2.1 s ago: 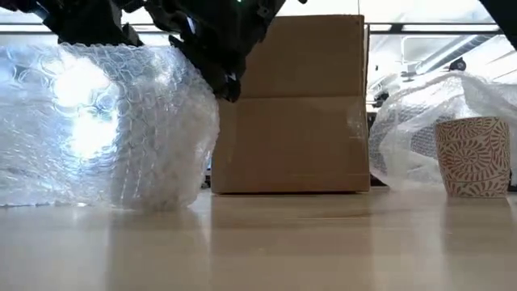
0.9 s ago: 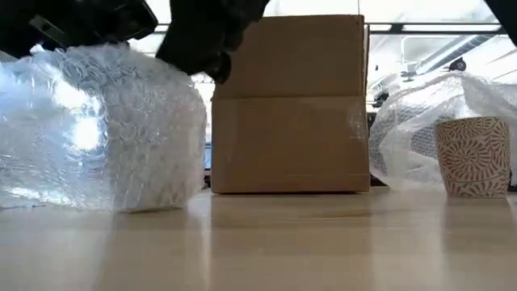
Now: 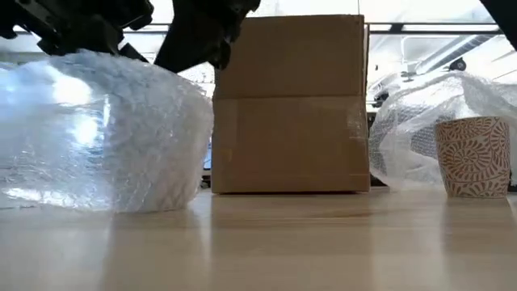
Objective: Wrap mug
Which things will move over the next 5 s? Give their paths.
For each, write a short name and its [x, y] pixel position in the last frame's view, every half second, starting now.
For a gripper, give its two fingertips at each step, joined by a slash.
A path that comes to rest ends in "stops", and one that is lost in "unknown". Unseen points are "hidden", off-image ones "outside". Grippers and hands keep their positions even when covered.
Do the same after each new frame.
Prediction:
clear bubble wrap sheet: [103, 133] [99, 132] [101, 119] [102, 134] [100, 131] [101, 129] [93, 122] [96, 127] [98, 132] [97, 131] [94, 126]
left gripper: [136, 91]/[156, 80] [126, 91]/[147, 82] [115, 75]/[136, 67] [124, 94]/[147, 86] [134, 93]/[158, 84] [136, 91]/[158, 82] [107, 91]/[129, 82] [138, 76]/[154, 63] [137, 85]/[157, 73] [130, 83]/[151, 72] [77, 89]/[97, 76]
right gripper: [148, 81]/[165, 86] [168, 93]/[185, 99] [170, 92]/[187, 100] [159, 90]/[178, 96] [164, 100]/[181, 106] [166, 101]/[182, 107] [167, 96]/[183, 101] [169, 97]/[185, 103] [155, 88]/[171, 93] [158, 95]/[174, 101] [165, 102]/[181, 109]

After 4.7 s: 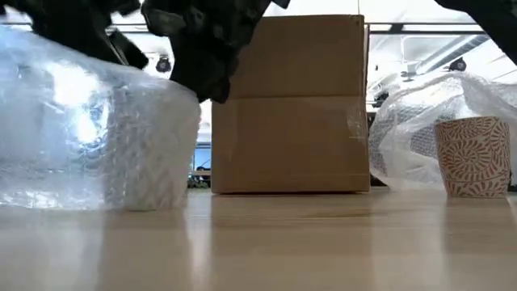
diamond-patterned mug: [149, 150] [149, 150] [149, 150] [150, 150] [151, 150] [153, 150] [153, 150] [153, 150] [155, 150] [157, 151] [160, 151]
clear bubble wrap sheet: [95, 127] [94, 126] [93, 123] [92, 117] [97, 107] [107, 98] [119, 101] [121, 103] [143, 106] [152, 107] [155, 107]
left gripper: [128, 75]/[147, 64] [43, 98]/[64, 85] outside outside outside outside [56, 54]/[82, 42] [80, 72]/[111, 60] [120, 85]/[140, 74] [131, 92]/[147, 81] [132, 97]/[148, 86]
right gripper: [166, 102]/[182, 109] [165, 102]/[181, 109] [165, 102]/[181, 109] [168, 101]/[184, 109] [171, 100]/[188, 109] [171, 97]/[189, 107] [168, 86]/[186, 94] [150, 44]/[165, 45] [161, 80]/[178, 85] [166, 92]/[184, 98] [168, 92]/[186, 99]

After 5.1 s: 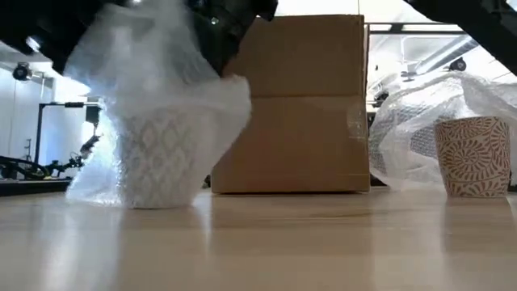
diamond-patterned mug: [161, 151] [172, 151] [171, 151] [168, 151] stops
clear bubble wrap sheet: [156, 107] [177, 102] [176, 105] [177, 121] [167, 133] [165, 137] [165, 137] [167, 136] stops
left gripper: [132, 99]/[148, 86] [128, 103]/[146, 90] [128, 103]/[146, 90] [130, 100]/[144, 84] [133, 81]/[132, 57] [108, 90]/[114, 61] [87, 105]/[82, 68] [99, 106]/[101, 75] [111, 107]/[120, 82] [117, 113]/[131, 92] [101, 139]/[110, 110]
right gripper: [168, 92]/[187, 99] [176, 88]/[194, 94] [172, 86]/[190, 92] [173, 82]/[193, 86] [165, 94]/[183, 101] [167, 100]/[184, 107] [167, 100]/[184, 107] [164, 84]/[178, 94] [161, 68]/[173, 80] [159, 60]/[169, 73] [161, 82]/[175, 91]

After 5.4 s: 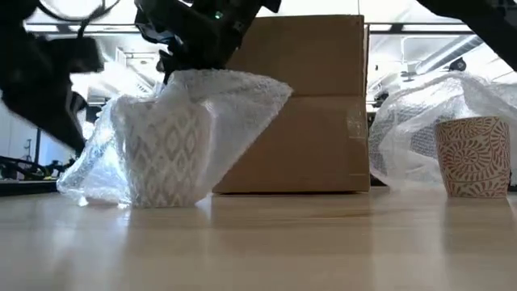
diamond-patterned mug: [166, 153] [168, 153] [172, 153] [172, 153] [140, 151] [140, 151] [143, 151] [137, 149] stops
clear bubble wrap sheet: [171, 137] [176, 136] [182, 135] [181, 134] [148, 134] [148, 134] [148, 139] [132, 133] [124, 139] [119, 145] [119, 145]
left gripper: [89, 160]/[94, 125] [119, 127]/[126, 105] [140, 107]/[148, 94] [123, 93]/[147, 80] [115, 95]/[136, 79] [110, 98]/[131, 80] [110, 99]/[133, 81] [100, 97]/[115, 81] [118, 93]/[128, 72] [136, 89]/[145, 65] [123, 95]/[145, 79]
right gripper: [162, 99]/[180, 106] [164, 101]/[183, 107] [162, 88]/[181, 97] [165, 98]/[183, 105] [141, 100]/[160, 106] [167, 55]/[181, 59] [226, 99]/[236, 98] [158, 74]/[178, 80] [141, 82]/[162, 89] [147, 93]/[164, 100] [155, 71]/[166, 75]

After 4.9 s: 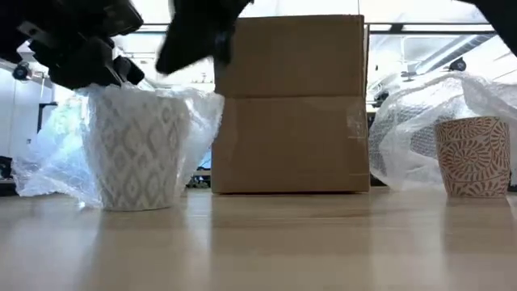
clear bubble wrap sheet: [120, 145] [115, 144] [110, 143] [109, 144] [114, 145] [112, 145] [105, 147] [98, 148] stops
right gripper: [157, 70]/[167, 74] [150, 75]/[164, 79] [144, 80]/[160, 83] [148, 93]/[166, 99] [155, 96]/[171, 103] [154, 97]/[171, 103] [148, 97]/[165, 103] [143, 96]/[160, 103] [144, 85]/[156, 90] [148, 85]/[160, 91] [152, 96]/[166, 103]

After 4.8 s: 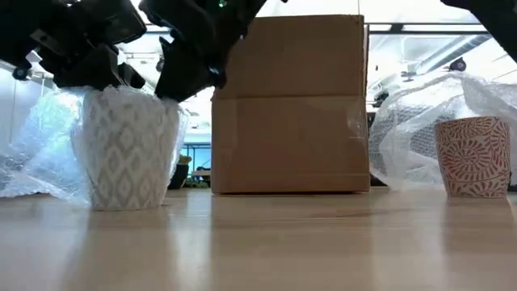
diamond-patterned mug: [129, 150] [129, 150] [129, 150] [129, 150] [129, 150] [125, 151] [125, 151] [124, 150] [115, 144] [95, 145] [79, 145]
clear bubble wrap sheet: [95, 148] [95, 148] [95, 148] [95, 148] [103, 148] [95, 147] [95, 148] [98, 147] [111, 141] [98, 141] [81, 141]
left gripper: [121, 99]/[145, 83] [121, 99]/[146, 83] [141, 91]/[143, 57] [20, 110]/[69, 78] [84, 92]/[94, 66] [113, 85]/[114, 55] [80, 99]/[94, 58] [27, 131]/[60, 85] [98, 88]/[99, 50] [83, 87]/[97, 54] [83, 79]/[98, 45]
right gripper: [153, 98]/[168, 107] [152, 92]/[162, 99] [151, 96]/[167, 105] [151, 96]/[167, 105] [150, 96]/[167, 105] [134, 85]/[148, 93] [120, 77]/[134, 85] [128, 92]/[149, 105] [126, 89]/[150, 107] [117, 85]/[138, 105] [108, 80]/[127, 100]

